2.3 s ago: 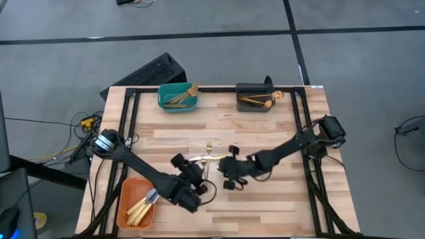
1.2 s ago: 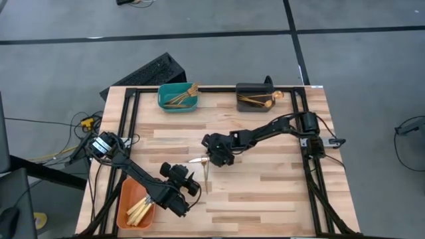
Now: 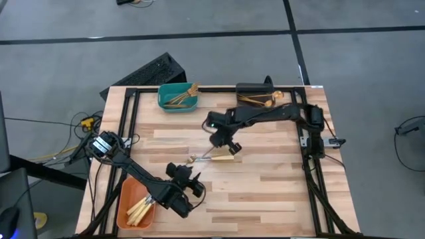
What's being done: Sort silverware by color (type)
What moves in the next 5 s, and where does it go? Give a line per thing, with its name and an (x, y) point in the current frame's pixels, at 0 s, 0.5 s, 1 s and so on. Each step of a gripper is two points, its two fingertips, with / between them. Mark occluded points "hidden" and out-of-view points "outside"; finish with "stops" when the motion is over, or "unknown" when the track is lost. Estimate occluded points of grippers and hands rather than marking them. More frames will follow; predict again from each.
gold fork: (215, 147) (233, 152) (227, 160) (225, 160) (224, 160) (216, 165) (195, 174) (158, 174) (175, 137) (184, 111) (178, 102)
robot's left gripper: (193, 166)/(199, 171) (205, 167)/(211, 174) (219, 167)/(223, 176) (225, 162)/(225, 168) (223, 156)/(222, 159) (220, 160)/(220, 160) (204, 173)/(204, 173) (163, 176)/(163, 176) (175, 144)/(175, 144) (187, 95)/(187, 95) (182, 85)/(182, 86)
robot's right gripper: (218, 144)/(218, 144) (236, 153)/(236, 153) (230, 160)/(230, 160) (228, 166)/(228, 166) (228, 167)/(228, 166) (226, 167)/(226, 166) (225, 149)/(224, 146) (226, 159)/(225, 156) (227, 158)/(226, 155) (228, 148)/(228, 146) (230, 152)/(230, 150)

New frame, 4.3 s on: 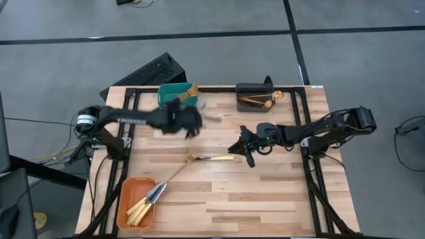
gold fork: (186, 114) (180, 105) (175, 96) stops
gold fork: (181, 169) (181, 169) (181, 169) (181, 169) (181, 169) (181, 169) (181, 169) (182, 169) (182, 150) (181, 126) (181, 102)
robot's left gripper: (189, 115)/(189, 115) (186, 86)/(186, 86) (176, 91)/(178, 93) (182, 120)/(184, 124) (188, 159)/(190, 162) (183, 161)/(186, 165) (185, 159)/(188, 163) (186, 162)/(188, 164) (185, 148)/(185, 149) (192, 96)/(192, 96) (187, 87)/(188, 90)
robot's right gripper: (228, 153)/(228, 151) (229, 149)/(229, 146) (230, 155)/(230, 152) (228, 146)/(229, 143) (228, 157)/(227, 155) (230, 162)/(229, 159) (232, 167)/(231, 164) (232, 167)/(231, 164) (231, 165)/(231, 162) (229, 141)/(229, 138) (230, 136)/(230, 134)

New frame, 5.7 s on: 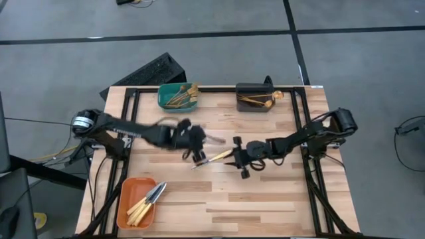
knife with cream handle: (212, 159) (212, 159) (211, 148) (213, 137) (216, 129) (217, 130) (217, 130) hidden hidden (149, 191) (149, 191)
robot's left gripper: (202, 135)/(204, 140) (198, 152)/(202, 157) (197, 150)/(201, 155) (194, 141)/(199, 144) (202, 129)/(209, 134) (209, 122)/(213, 126) (214, 125)/(214, 125) (185, 149)/(185, 149) (161, 184)/(161, 184) (151, 191)/(152, 191) (149, 178)/(153, 185)
robot's right gripper: (225, 164)/(224, 159) (220, 159)/(219, 153) (220, 154)/(220, 151) (224, 141)/(225, 138) (224, 136)/(226, 133) (224, 136)/(226, 133) (225, 135)/(226, 132) (229, 134)/(239, 123) (233, 136)/(242, 126) stops

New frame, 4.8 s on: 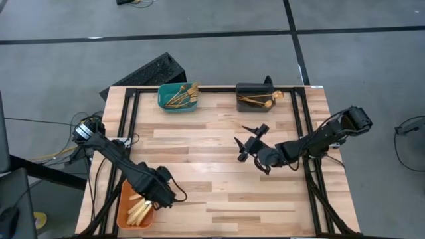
robot's left gripper: (150, 186)/(153, 190) (180, 159)/(183, 166) (216, 139)/(218, 146) (220, 125)/(220, 131) (191, 117)/(191, 123) (167, 117)/(169, 122) (162, 120)/(163, 124) (164, 126)/(164, 126) stops
robot's right gripper: (234, 137)/(242, 127) (231, 153)/(234, 140) (248, 151)/(247, 140) (251, 134)/(253, 124) (256, 129)/(257, 119) (263, 128)/(264, 119) (270, 131)/(270, 125) (269, 136)/(268, 134) (269, 140)/(269, 138) (267, 142)/(267, 140) (266, 143)/(266, 142)

